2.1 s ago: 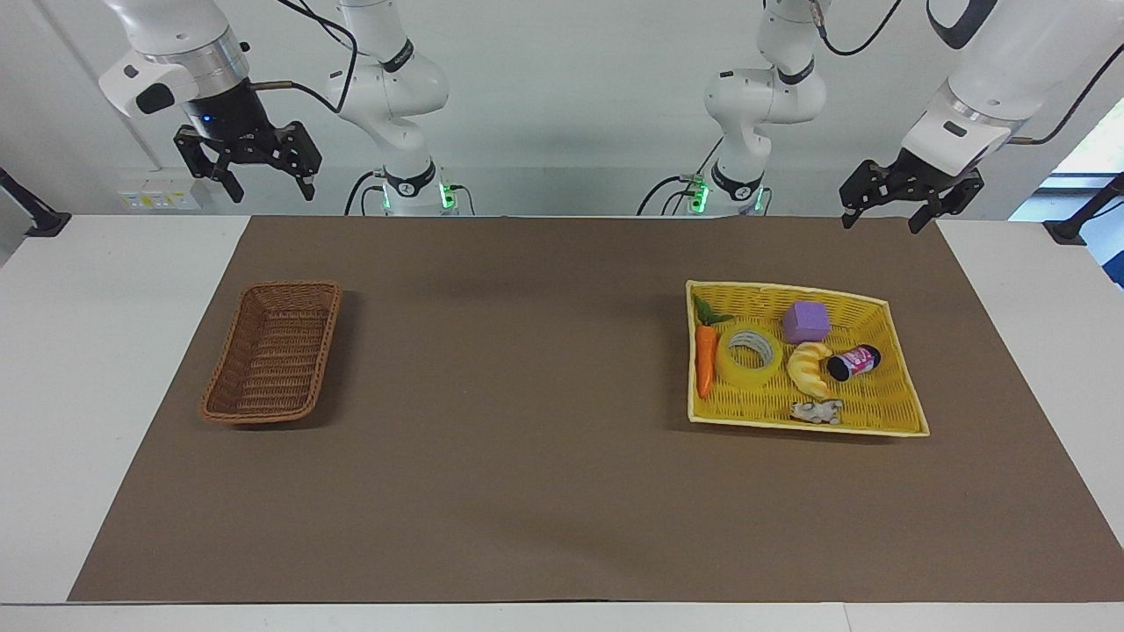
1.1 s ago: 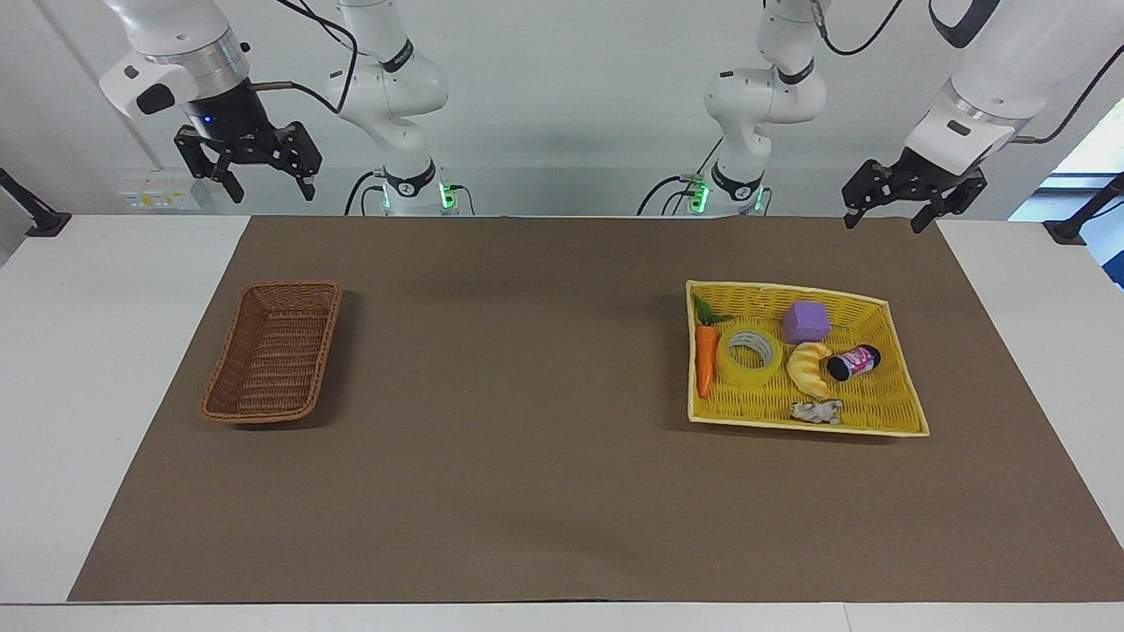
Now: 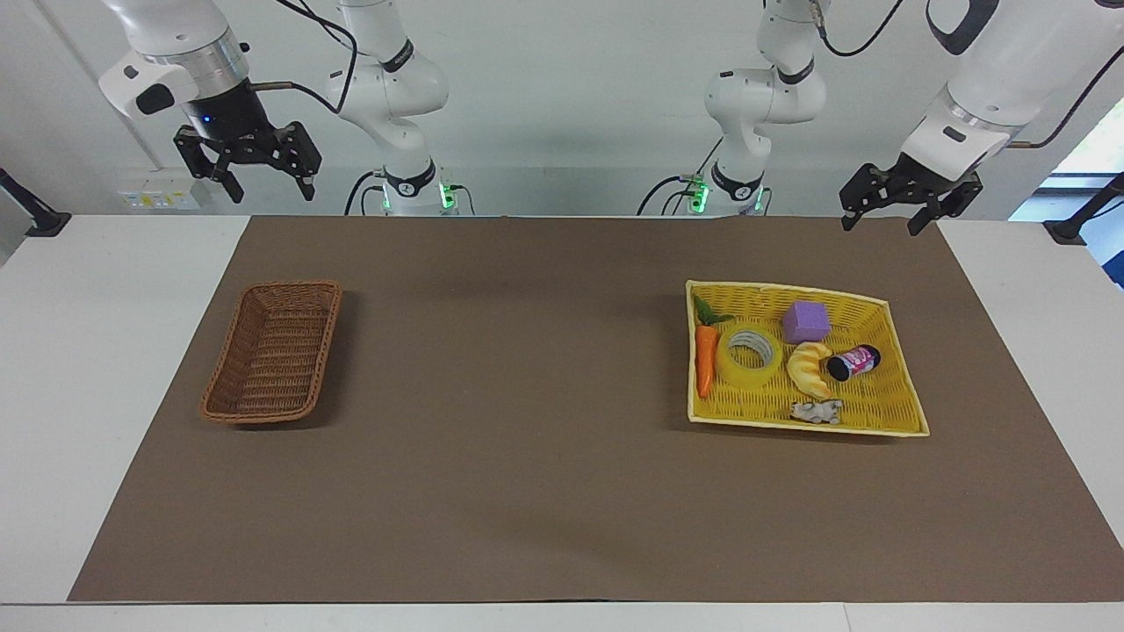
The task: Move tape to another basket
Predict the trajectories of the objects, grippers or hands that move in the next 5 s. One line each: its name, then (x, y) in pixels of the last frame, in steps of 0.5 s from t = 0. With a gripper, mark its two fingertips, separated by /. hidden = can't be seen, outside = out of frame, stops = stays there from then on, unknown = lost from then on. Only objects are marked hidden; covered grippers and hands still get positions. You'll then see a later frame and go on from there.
robot's left gripper: (849, 227)/(911, 230) (843, 238)/(901, 235) (837, 254)/(891, 247) (829, 278)/(880, 268) (814, 308)/(860, 295) (776, 343)/(820, 331) (755, 355)/(797, 343) (752, 355)/(792, 343) (746, 354)/(781, 344) (755, 355)/(765, 352) (763, 354)/(773, 351)

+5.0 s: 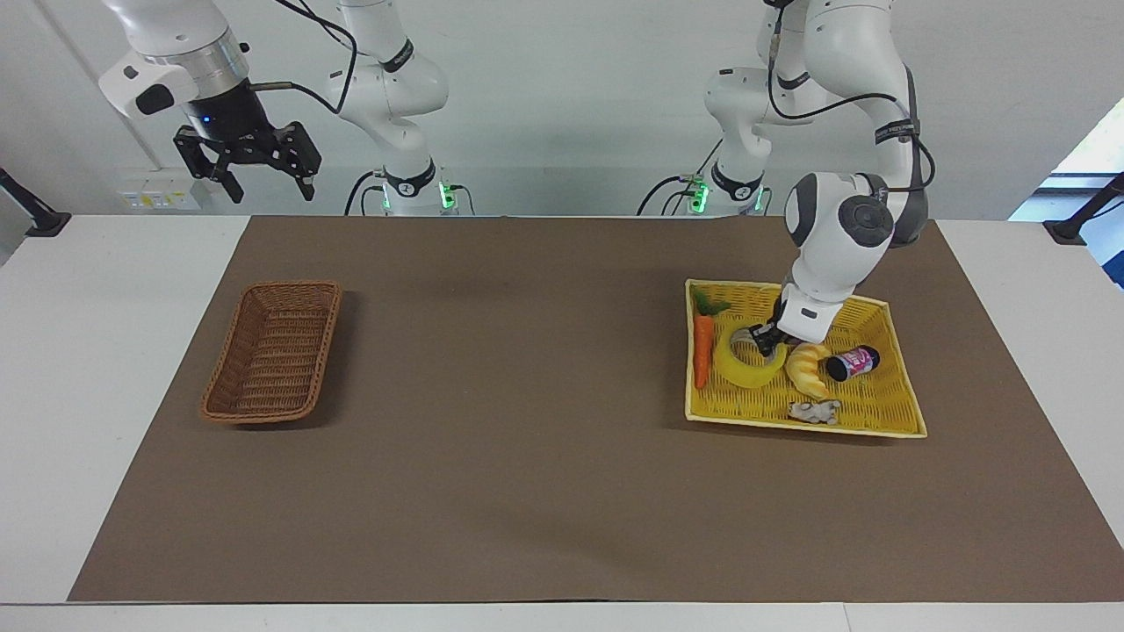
yellow tape roll: (750, 356) (769, 353) (757, 329) (676, 304) (597, 282) (536, 268) (506, 256) stops
robot's left gripper: (764, 354)/(774, 351) (787, 350)/(797, 347) (784, 326)/(795, 323) (693, 304)/(704, 301) (609, 279)/(620, 275) (551, 265)/(561, 262) (523, 252)/(534, 249) stops
robot's right gripper: (242, 197)/(308, 196) (256, 183)/(322, 179) (297, 200)/(360, 191) (383, 238)/(441, 225) (428, 257)/(479, 241) (439, 261)/(487, 245) (426, 264)/(472, 247) (431, 266)/(474, 249) (437, 269)/(478, 254) (447, 267)/(487, 250) (460, 265)/(498, 248)

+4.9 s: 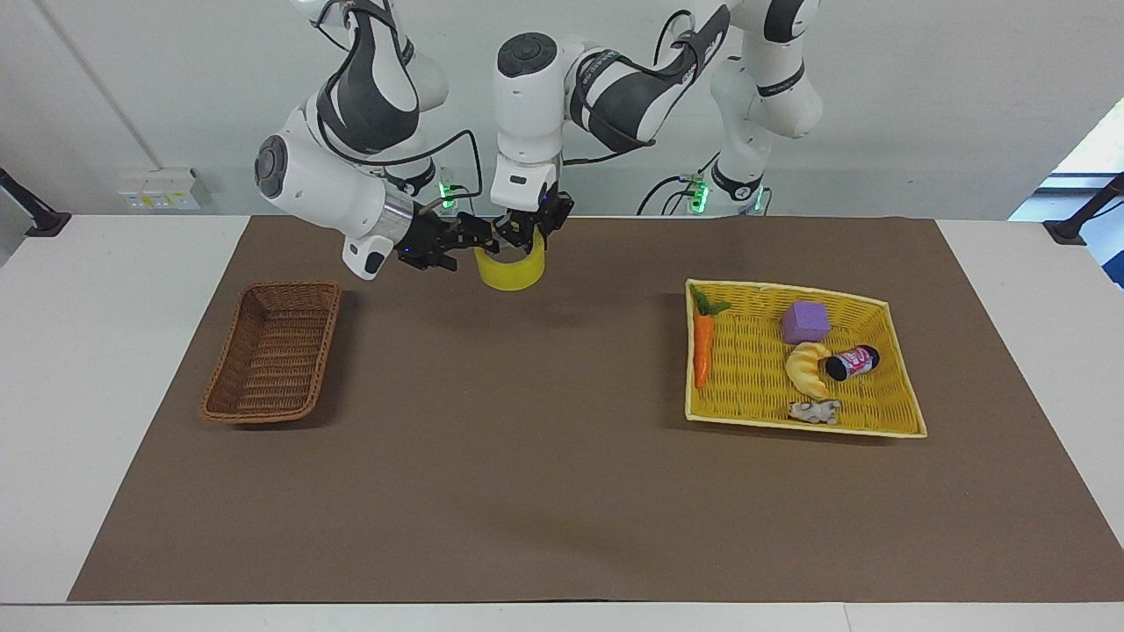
yellow tape roll: (509, 258) (508, 262) (505, 262) (499, 259) (497, 258) (444, 266) (349, 301) (280, 331) (277, 342) (276, 348) (279, 360)
robot's left gripper: (529, 254)/(540, 249) (527, 258)/(538, 253) (524, 257)/(534, 252) (510, 256)/(544, 242) (506, 234)/(553, 218) (556, 252)/(604, 238) (675, 300)/(724, 290) (778, 316)/(830, 314) (826, 304)/(883, 308) (840, 269)/(902, 275) (847, 249)/(911, 253)
robot's right gripper: (457, 265)/(495, 249) (466, 269)/(497, 257) (477, 264)/(493, 259) (478, 267)/(489, 264) (478, 267)/(489, 264) (437, 274)/(448, 272) (321, 309)/(334, 308) (248, 345)/(264, 341) (247, 354)/(262, 350) (241, 357)/(267, 350) (218, 356)/(269, 342)

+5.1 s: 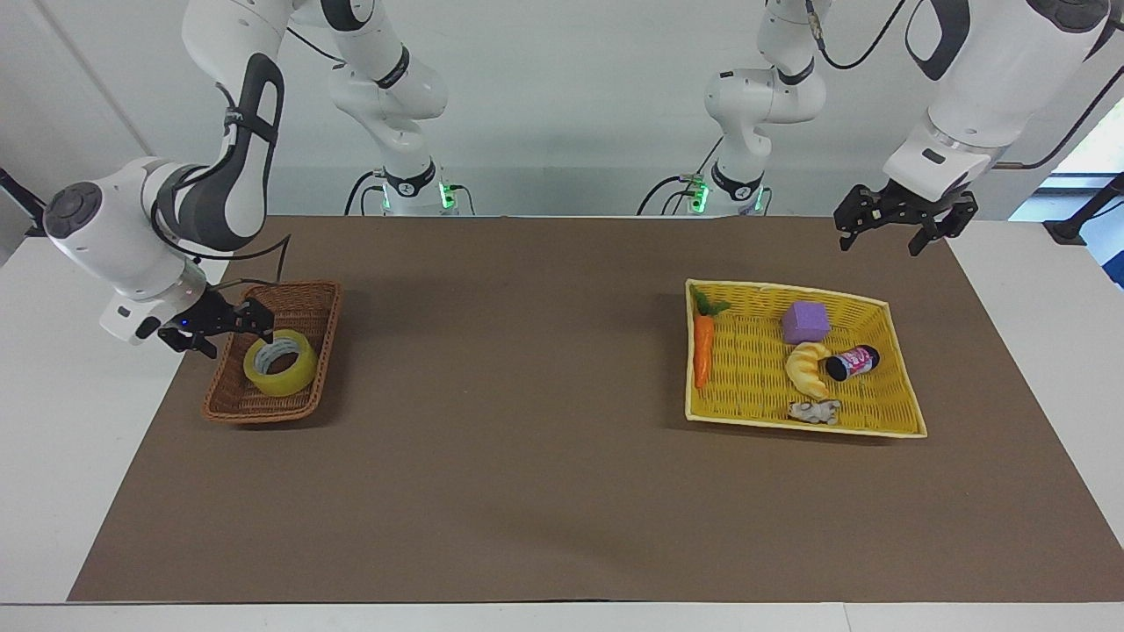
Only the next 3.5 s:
robot's left gripper: (847, 246)/(912, 250) (849, 237)/(914, 242) (852, 236)/(916, 240) (849, 227)/(913, 232) (851, 221)/(915, 225) stops
robot's right gripper: (216, 353)/(268, 340) (266, 316)/(319, 316) (241, 247)/(297, 252) (240, 211)/(300, 215) (244, 211)/(306, 209) (242, 214)/(303, 213) (231, 203)/(295, 202) (232, 203)/(296, 202)

